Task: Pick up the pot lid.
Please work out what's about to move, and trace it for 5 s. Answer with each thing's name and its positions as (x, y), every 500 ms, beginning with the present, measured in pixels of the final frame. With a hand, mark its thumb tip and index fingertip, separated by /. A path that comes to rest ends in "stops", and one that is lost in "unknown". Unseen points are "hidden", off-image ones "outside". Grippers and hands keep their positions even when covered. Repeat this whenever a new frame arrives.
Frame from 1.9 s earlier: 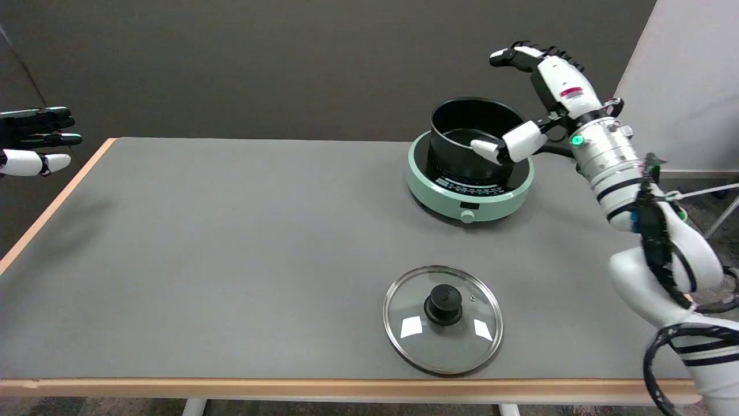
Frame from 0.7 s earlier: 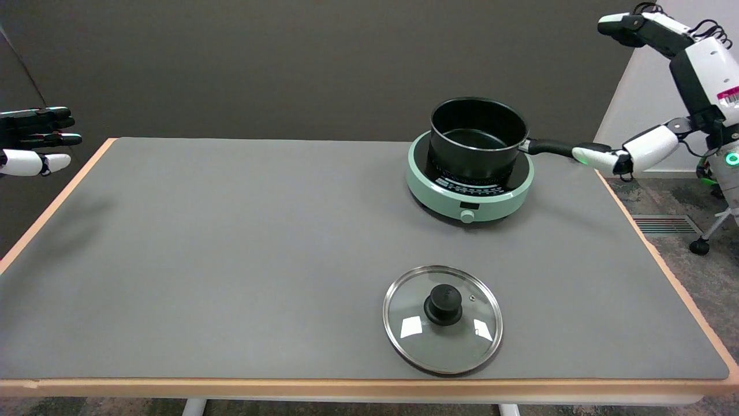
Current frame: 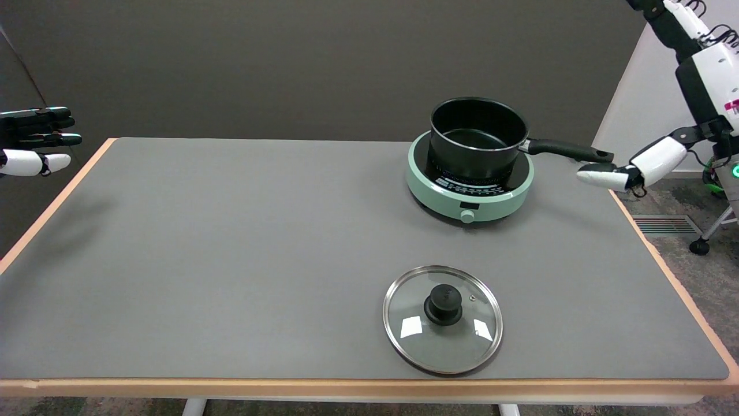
right robot hand: (578, 173)/(625, 0) (561, 198)/(568, 25) (558, 194)/(536, 46) (549, 208)/(517, 51) (540, 242)/(508, 61) (554, 236)/(521, 47) (575, 214)/(562, 9) (580, 185)/(573, 10) (566, 109)/(552, 58) (543, 134)/(526, 87) (520, 160)/(499, 116)

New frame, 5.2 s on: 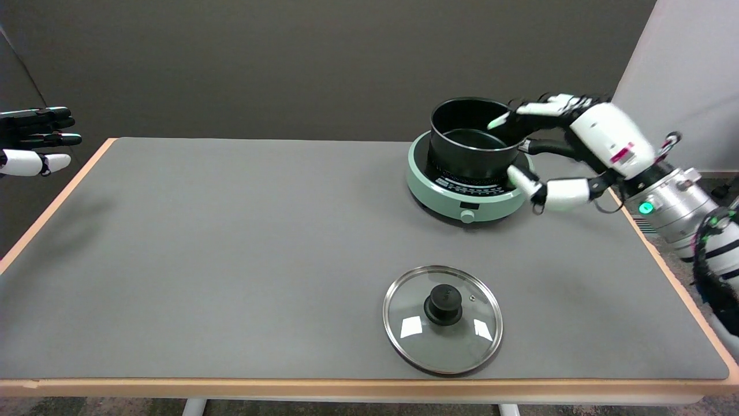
right robot hand: (510, 170)/(488, 127) (472, 228)/(446, 178) (454, 268)/(421, 221) (444, 296)/(405, 246) (435, 325)/(388, 272) (441, 330)/(394, 281) (452, 328)/(407, 286) (457, 321)/(415, 285) (456, 317)/(416, 283) (451, 319)/(413, 286) (448, 321)/(413, 290)

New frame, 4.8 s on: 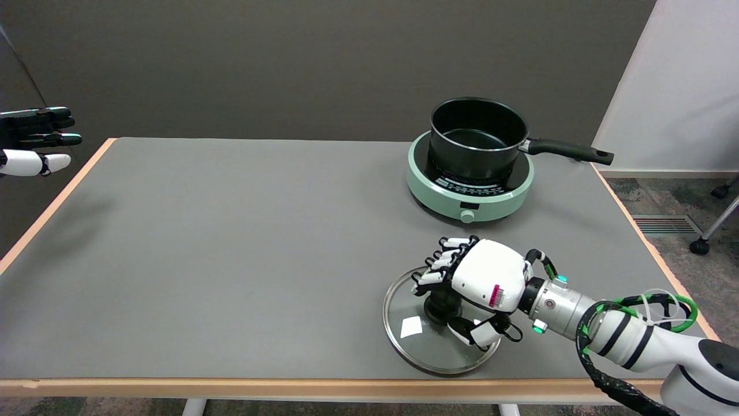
glass pot lid with black knob: (443, 320) (443, 320) (442, 319) (442, 317) (442, 312) (440, 307) (435, 285) (429, 262) (420, 236) (417, 195) (428, 138)
right robot hand: (449, 322)/(415, 291) (446, 318)/(411, 288) (445, 316)/(417, 289) (444, 313)/(425, 290) (443, 309)/(427, 288) (442, 305)/(424, 284) (445, 288)/(423, 266) (447, 271)/(423, 249) (441, 246)/(416, 223) (441, 209)/(415, 183) (450, 151)/(426, 121)

